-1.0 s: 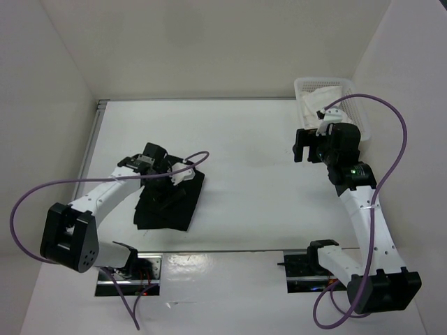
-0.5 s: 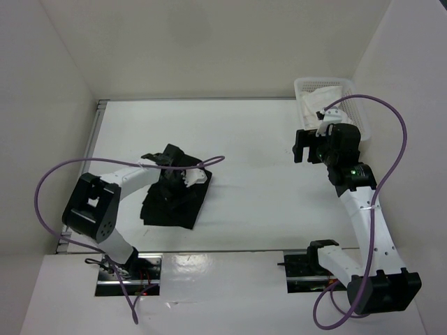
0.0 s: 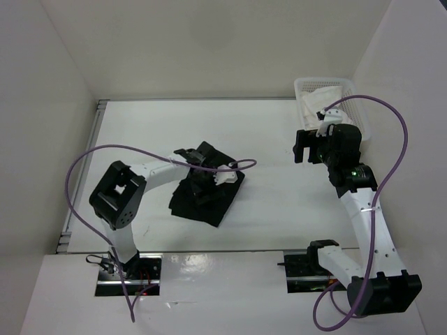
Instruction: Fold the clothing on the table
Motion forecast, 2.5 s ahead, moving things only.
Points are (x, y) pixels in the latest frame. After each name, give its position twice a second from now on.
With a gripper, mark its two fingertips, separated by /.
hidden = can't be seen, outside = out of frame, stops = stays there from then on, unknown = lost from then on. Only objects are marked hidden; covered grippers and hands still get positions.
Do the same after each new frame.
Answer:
folded black garment: (207, 187) (218, 180) stops
robot's left gripper: (202, 185)/(207, 204) (212, 177)/(218, 196) (156, 136)/(175, 156) (106, 162)/(133, 165) (111, 165)/(136, 167) (111, 165)/(136, 167)
robot's right gripper: (294, 147)/(320, 144) (294, 147)/(320, 144) (296, 146)/(323, 142) (303, 145)/(329, 146) stops

